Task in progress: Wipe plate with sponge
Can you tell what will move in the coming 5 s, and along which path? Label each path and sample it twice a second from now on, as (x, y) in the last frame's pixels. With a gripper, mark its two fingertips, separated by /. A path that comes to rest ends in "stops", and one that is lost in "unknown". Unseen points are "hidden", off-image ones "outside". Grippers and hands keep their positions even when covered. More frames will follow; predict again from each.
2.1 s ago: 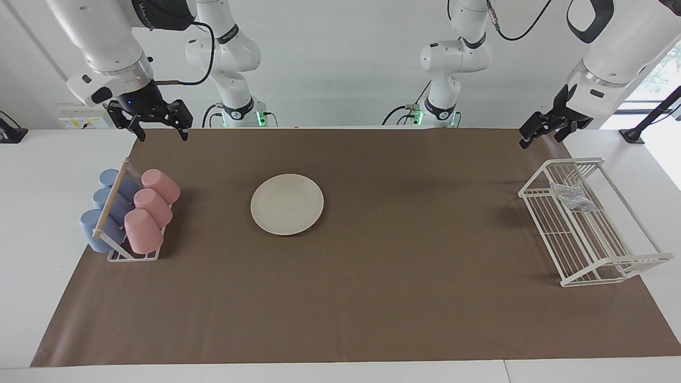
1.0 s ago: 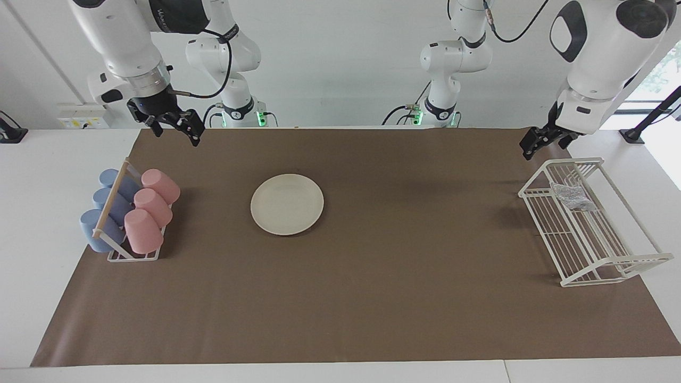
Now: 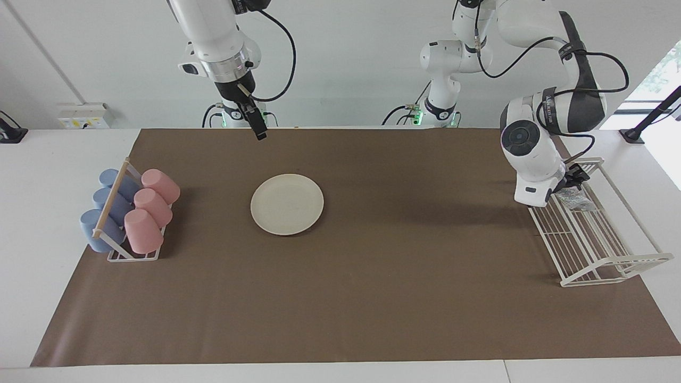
silver mesh sponge: (574, 197) (574, 197) (575, 198) (572, 194) (556, 180) (528, 161) (499, 153) (468, 144) (442, 139) (418, 136) (408, 132)
robot's left gripper: (544, 204)/(577, 188) (548, 206)/(579, 191) (562, 201)/(569, 198) (569, 198)/(572, 197) (551, 178)/(553, 177) (521, 161)/(522, 160) (502, 151)/(503, 151) (471, 140)/(471, 141) (450, 135)/(450, 135) (417, 128)/(417, 129) (413, 126)/(413, 127)
robot's right gripper: (249, 115)/(263, 138) (298, 122)/(310, 150) (345, 123)/(352, 150) (366, 119)/(373, 145) (366, 118)/(373, 145) (366, 117)/(374, 144) (370, 117)/(377, 143) (372, 118)/(379, 145) (381, 119)/(389, 145) (398, 124)/(406, 148) (397, 124)/(404, 147)

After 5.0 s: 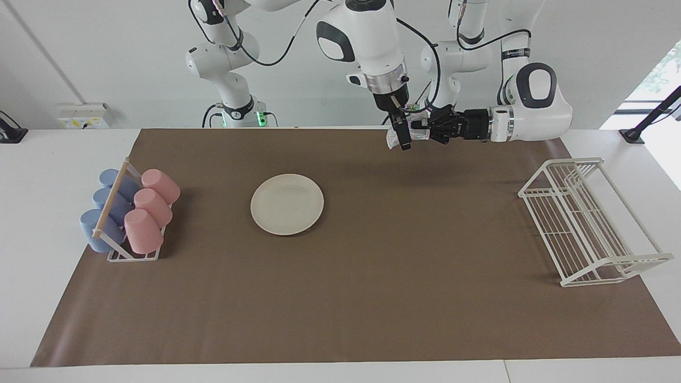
silver mesh sponge: (408, 132) (408, 131) (408, 131) (409, 132) (409, 133) (404, 135) (351, 176) (311, 198) (303, 206) (292, 210) (286, 210)
robot's left gripper: (413, 126)/(413, 127) (414, 126)/(414, 127) (415, 125)/(415, 127) (416, 125)/(416, 126) (419, 118)/(417, 130) (424, 118)/(426, 138) (445, 126)/(455, 142) (468, 132)/(487, 144) (487, 134)/(512, 142) stops
robot's right gripper: (397, 124)/(404, 148) (402, 119)/(406, 143) (406, 123)/(410, 141) (410, 134)/(411, 138) (409, 136)/(410, 138) (401, 140)/(402, 143) (353, 178)/(354, 181) (309, 202)/(310, 205) (301, 209)/(302, 212) (284, 214)/(286, 217) (283, 213)/(284, 215)

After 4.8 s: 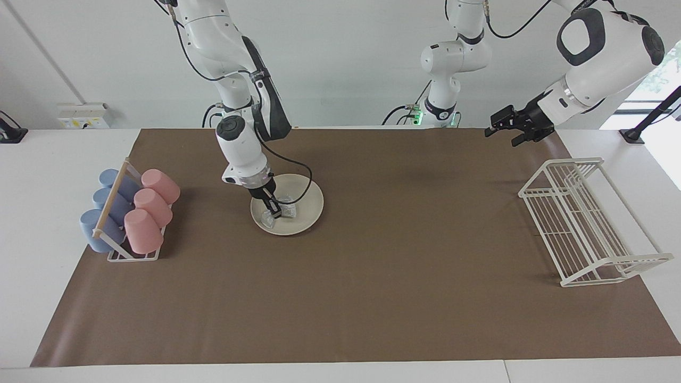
silver mesh sponge: (279, 213) (299, 206) (289, 210) (289, 209) (304, 202) (311, 196) (311, 155) (318, 127) (340, 127) (360, 129) (369, 131)
robot's left gripper: (488, 134)/(513, 143) (487, 135)/(512, 143) (487, 135)/(511, 143) (486, 135)/(511, 143) (486, 135)/(511, 143) (485, 135)/(510, 143) (480, 134)/(503, 142) (454, 121)/(463, 135) (435, 115)/(433, 131) (399, 114)/(400, 130) (392, 114)/(393, 133)
robot's right gripper: (277, 215)/(278, 218) (301, 206)/(302, 208) (288, 211)/(289, 214) (284, 213)/(286, 215) (303, 204)/(305, 207) (307, 204)/(309, 207) (311, 159)/(313, 161) (316, 129)/(317, 132) (347, 130)/(348, 133) (368, 135)/(369, 138) (367, 135)/(368, 137)

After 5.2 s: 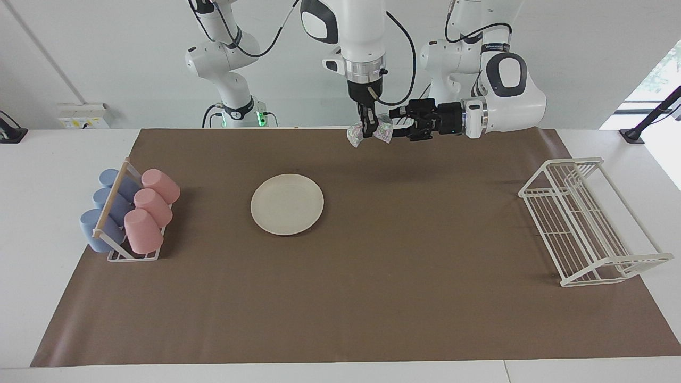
silver mesh sponge: (369, 131) (369, 131) (369, 131) (370, 133) (384, 144) (412, 155) (453, 161) (481, 151) (505, 143) (540, 157) (573, 173)
robot's left gripper: (391, 114)/(392, 135) (385, 123)/(385, 129) (385, 125)/(385, 126) (385, 125)/(385, 126) (392, 135)/(393, 136) (421, 147)/(422, 148) (458, 151)/(459, 151) (482, 140)/(484, 140) (510, 130)/(511, 129) (547, 145)/(548, 144) (562, 177)/(564, 177)
robot's right gripper: (367, 135)/(368, 137) (367, 135)/(368, 138) (366, 131)/(369, 142) (335, 126)/(353, 146) (265, 133)/(293, 149) (234, 141)/(269, 150) (193, 139)/(230, 145) (176, 133)/(214, 138) (146, 139)/(185, 142) (138, 141)/(177, 144) (139, 141)/(178, 143)

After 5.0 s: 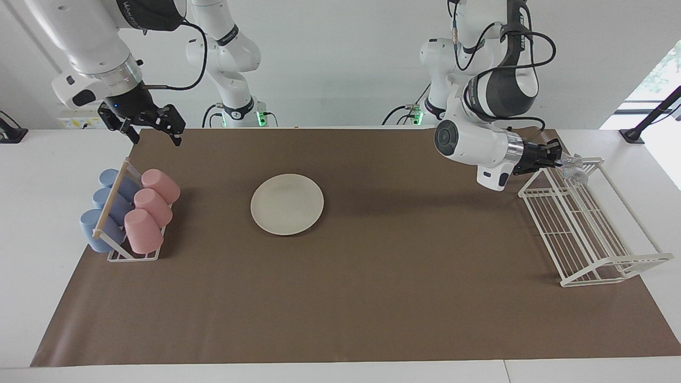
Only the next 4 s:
silver mesh sponge: (572, 170) (580, 199) (585, 207) stops
robot's left gripper: (562, 174)/(563, 173) (574, 199)/(576, 199) (574, 204)/(575, 203) (569, 208)/(581, 200) (558, 214)/(585, 194) (549, 214)/(579, 193) (553, 174)/(587, 156) (532, 127)/(565, 119) (515, 136)/(547, 132)

